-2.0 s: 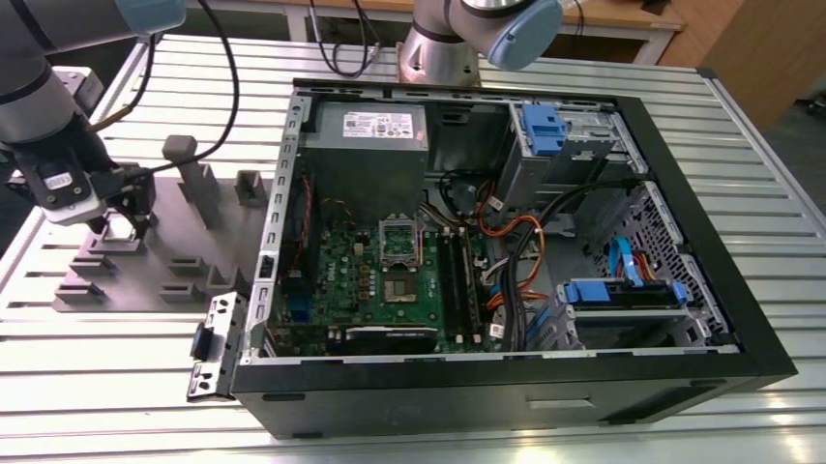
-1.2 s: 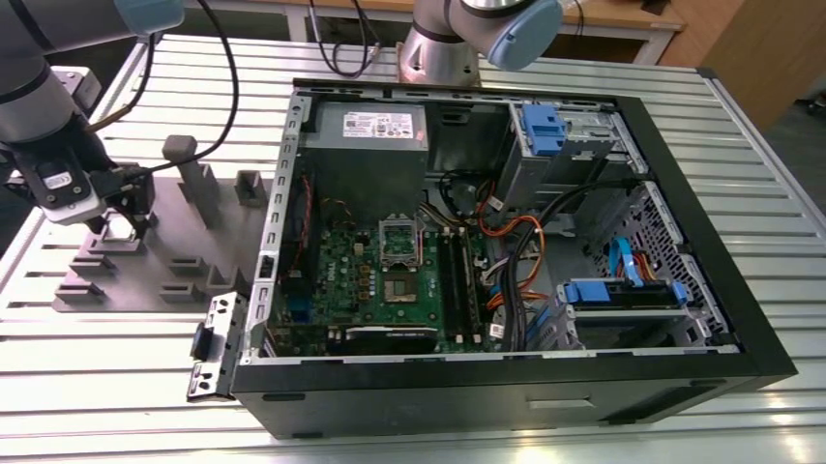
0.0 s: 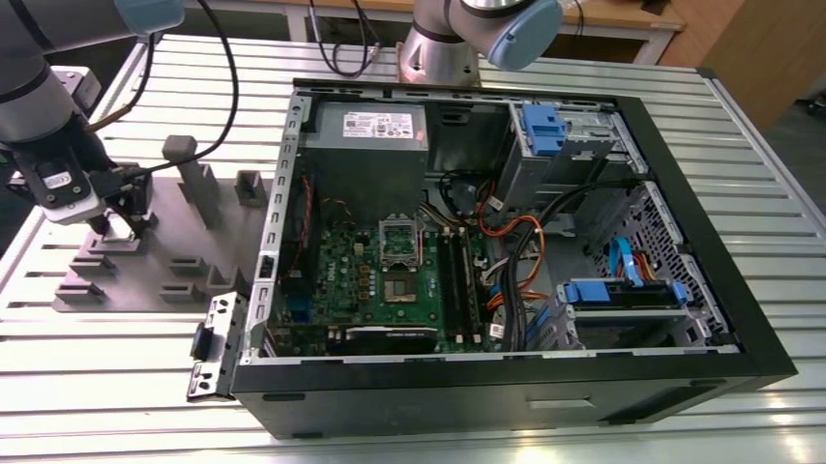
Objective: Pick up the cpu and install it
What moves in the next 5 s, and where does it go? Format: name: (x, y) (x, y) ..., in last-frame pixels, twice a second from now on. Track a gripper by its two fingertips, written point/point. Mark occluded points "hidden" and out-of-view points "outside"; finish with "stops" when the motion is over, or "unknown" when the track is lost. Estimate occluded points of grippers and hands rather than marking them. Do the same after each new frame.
silver square CPU: (119, 228) (119, 228) (119, 228) (118, 227) (115, 223) (112, 220) (108, 216) (105, 213) (102, 209) (99, 206) (97, 202)
gripper: (147, 236)/(116, 236) (147, 236)/(116, 236) (147, 236)/(116, 236) (146, 234)/(115, 235) (144, 231)/(112, 232) (141, 228)/(109, 229) (138, 225)/(106, 225) (136, 221)/(103, 222) (133, 218)/(100, 218) (130, 214)/(97, 215) (128, 211)/(94, 212)

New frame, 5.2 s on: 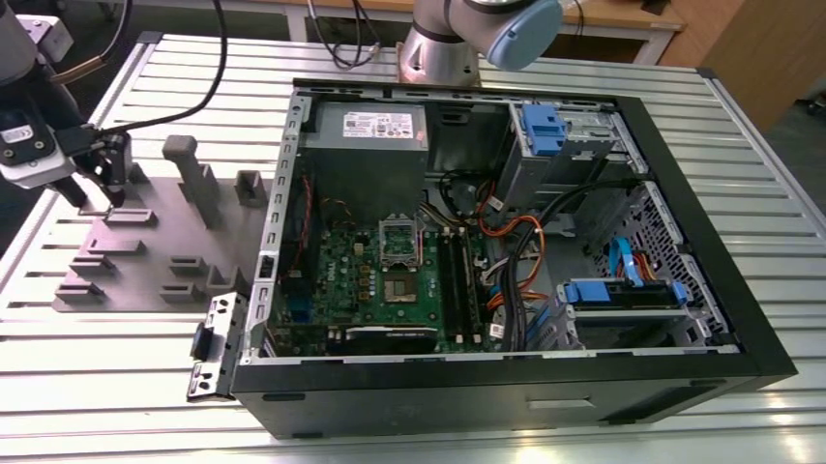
silver square CPU: (95, 201) (93, 198) (89, 194) (86, 190) (84, 187) (82, 184) (80, 182) (79, 182) (78, 180) stops
gripper: (127, 210)/(93, 210) (124, 206)/(90, 207) (121, 203)/(87, 203) (119, 199)/(84, 200) (116, 196)/(81, 196) (114, 193)/(78, 193) (112, 191)/(76, 191) (112, 190)/(76, 191) stops

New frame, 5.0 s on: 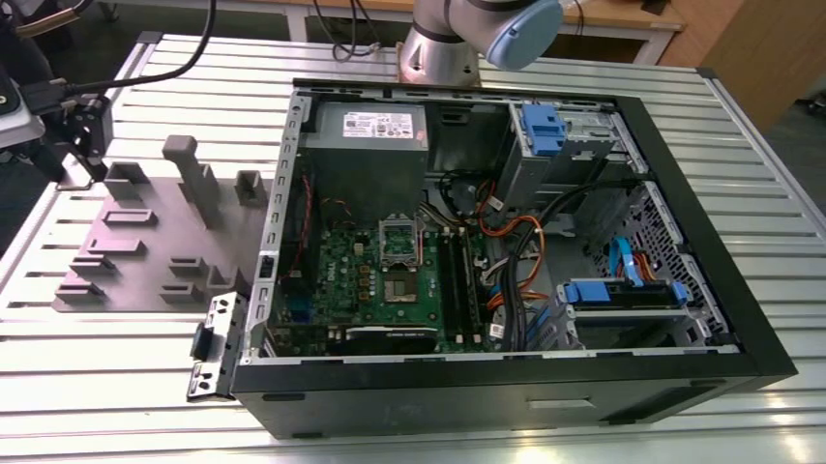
silver square CPU: (75, 175) (73, 173) (71, 170) (68, 167) (65, 164) (61, 160) (58, 156) (54, 153) (51, 148) stops
gripper: (108, 185)/(71, 186) (106, 183)/(69, 184) (104, 181)/(67, 181) (102, 178)/(65, 178) (100, 175)/(62, 175) (96, 171)/(58, 171) (93, 166)/(55, 167) (90, 162)/(51, 163) (87, 158)/(47, 159) stops

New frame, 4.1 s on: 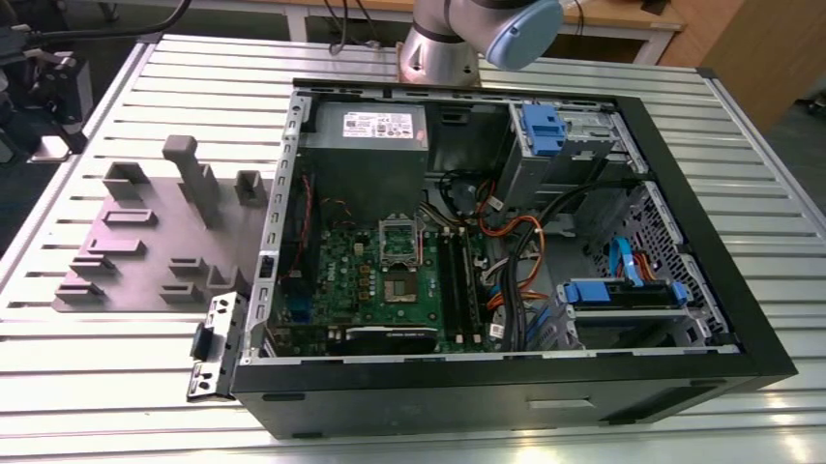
silver square CPU: (50, 147) (49, 146) (48, 144) (47, 143) (44, 140) (42, 137) (40, 134) stops
gripper: (86, 158)/(47, 158) (85, 156)/(45, 156) (84, 155)/(44, 155) (83, 153)/(43, 153) (81, 151)/(40, 151) (78, 148)/(38, 148) (76, 144)/(35, 144) stops

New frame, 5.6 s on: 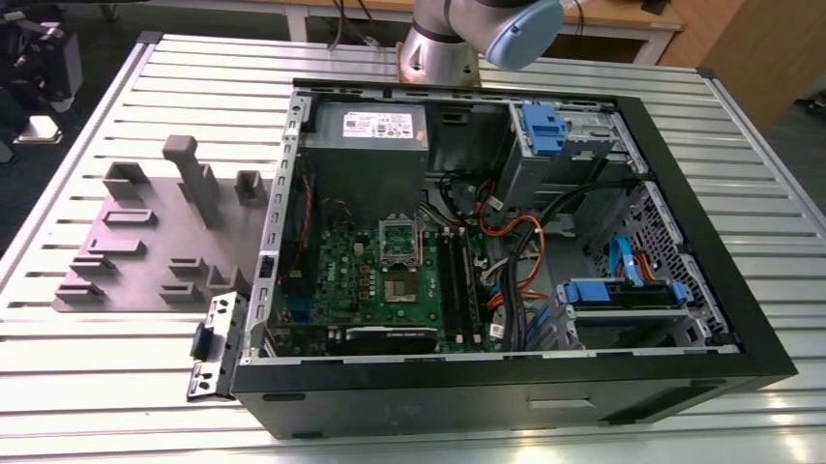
silver square CPU: (39, 128) (34, 123) (31, 119) (28, 115) (28, 115) (29, 115) (31, 115) (34, 115) (36, 115) stops

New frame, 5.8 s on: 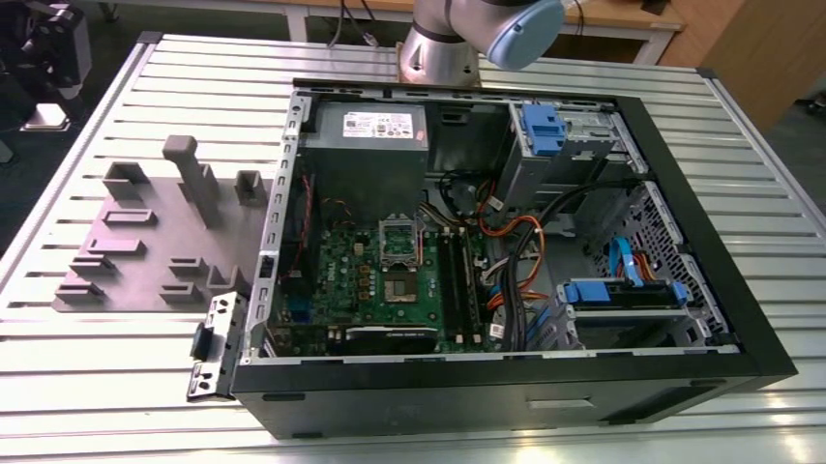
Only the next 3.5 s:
silver square CPU: (47, 115) (49, 115) (53, 115) (58, 116) stops

